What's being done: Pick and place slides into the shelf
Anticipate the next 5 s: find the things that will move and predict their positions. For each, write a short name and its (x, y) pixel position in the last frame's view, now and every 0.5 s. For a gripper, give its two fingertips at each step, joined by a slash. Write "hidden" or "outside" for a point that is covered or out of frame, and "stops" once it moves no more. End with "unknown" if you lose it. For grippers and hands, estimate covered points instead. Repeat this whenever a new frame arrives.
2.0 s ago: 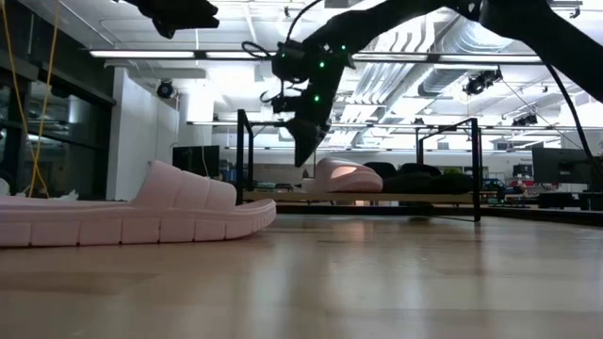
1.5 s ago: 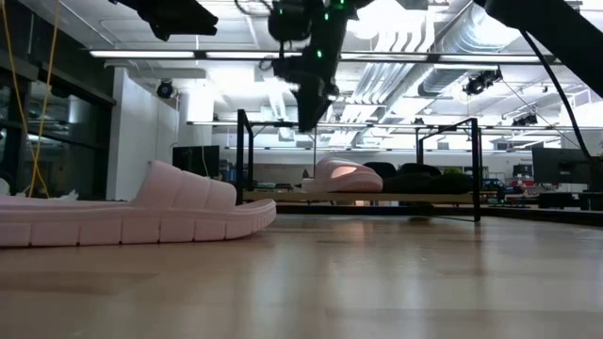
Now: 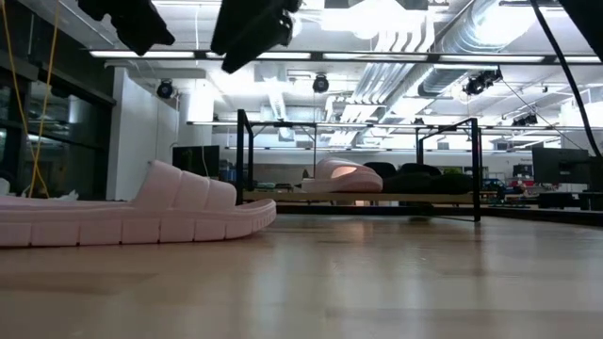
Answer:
robot's right gripper: (218, 54)/(227, 71) (205, 111)/(217, 118) (239, 132)/(246, 133) outside/(273, 14) outside outside outside/(400, 21) (353, 48)/(354, 74) (331, 80)/(334, 105) (314, 93)/(316, 120) (274, 115)/(278, 144)

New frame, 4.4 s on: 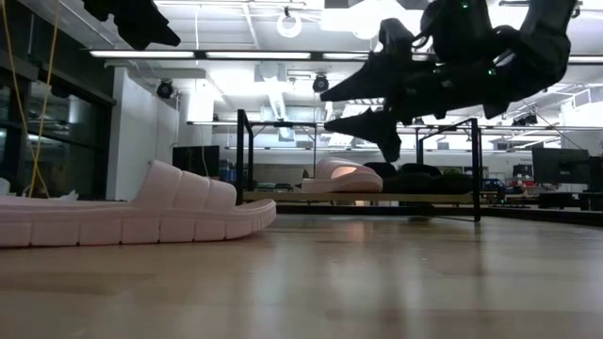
pink slide sandal: (139, 213) (139, 213) (139, 213) (139, 213) (139, 213) (139, 213) (131, 213) (119, 214) (115, 213) (117, 211) (119, 208)
robot's right gripper: (321, 97)/(323, 123) (279, 109)/(283, 137) (252, 128)/(258, 159) (223, 152)/(234, 182) (213, 162)/(226, 193) (212, 161)/(224, 191) (203, 152)/(217, 183) (160, 176)/(176, 208) (169, 202)/(174, 209) (173, 206)/(173, 207) (171, 178)/(171, 178)

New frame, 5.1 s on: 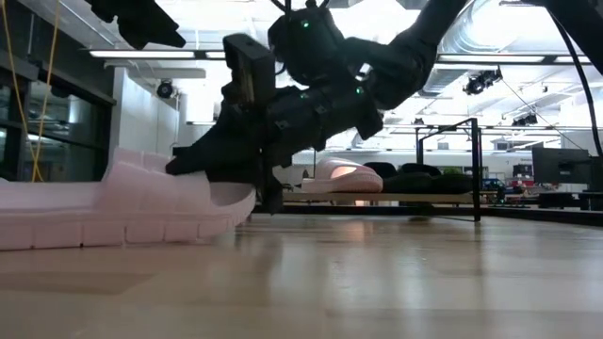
pink slide sandal: (120, 205) (128, 185) (156, 145) (218, 98) (252, 64) (245, 50) (244, 50) (244, 53) stops
robot's left gripper: (183, 44)/(176, 33) (183, 44)/(176, 33) (185, 42)/(176, 33) (215, 33)/(202, 33) outside outside outside/(254, 18) outside/(277, 23) (284, 8)/(284, 13) (283, 11)/(283, 12) (283, 13)/(283, 15)
robot's right gripper: (173, 173)/(173, 173) (186, 136)/(186, 136) (220, 94)/(220, 94) (280, 46)/(280, 46) (293, 19)/(293, 19) (288, 10)/(288, 10) (288, 5)/(288, 5) (287, 3)/(287, 3) (287, 3)/(287, 3) (287, 3)/(288, 11) (291, 12)/(292, 28)

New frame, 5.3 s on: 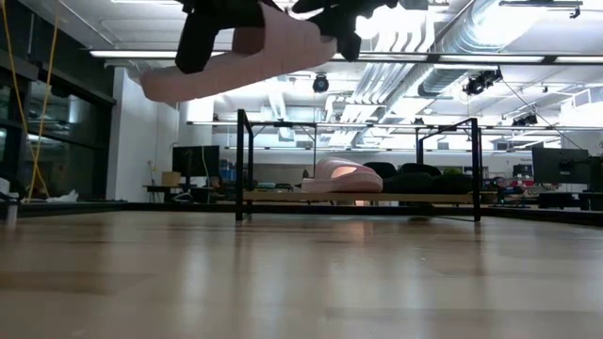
pink slide sandal: (242, 59) (245, 57) (247, 70) (249, 81) (258, 84) (276, 85) (297, 90) (290, 109) (285, 126) (283, 144) (281, 159)
robot's left gripper: (282, 14)/(281, 17) (281, 15)/(280, 17) (275, 20)/(275, 22) (278, 51)/(278, 52) (280, 61)/(280, 62) (291, 58)/(291, 59) (304, 64)/(304, 65) (288, 96)/(289, 97) (288, 104)/(288, 105) (283, 118)/(283, 118) (281, 133)/(281, 134)
robot's right gripper: (294, 12)/(294, 29) outside (323, 10)/(325, 19) outside outside outside outside outside stops

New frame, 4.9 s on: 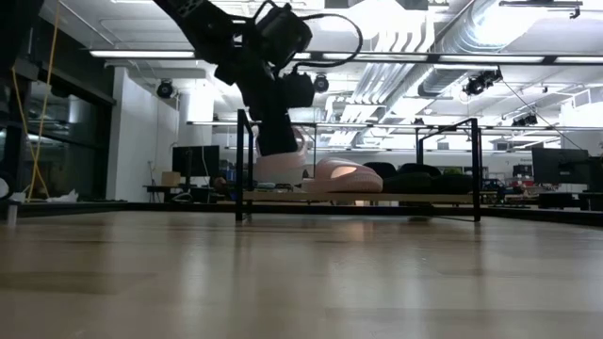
pink slide sandal: (281, 158) (280, 160) (274, 169) (276, 176) (276, 175) (275, 174) (274, 173) (274, 173) (275, 172) (282, 154) (283, 99)
robot's left gripper: (281, 130)/(281, 131) (279, 139)/(279, 140) (273, 151)/(273, 152) (274, 157)/(275, 158) (273, 157)/(273, 157) (270, 157)/(270, 158) (272, 159)/(272, 160) (272, 160)/(272, 161) (271, 157)/(271, 157) (284, 132)/(284, 133) (295, 87)/(295, 87)

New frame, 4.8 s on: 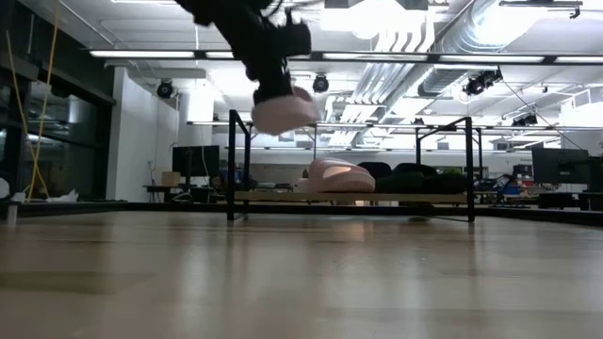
pink slide sandal: (285, 111) (279, 80) (254, 13) (243, 7) (243, 8) (248, 5) (242, 1) (239, 5) (254, 22) (288, 44) (314, 74)
robot's left gripper: (288, 101)/(288, 101) (309, 74)/(309, 74) (295, 4)/(295, 4) outside outside outside outside outside (287, 12)/(284, 16) (272, 17)/(270, 30) outside
robot's right gripper: outside outside outside outside outside outside outside outside outside (316, 13)/(316, 13) (331, 44)/(331, 44)

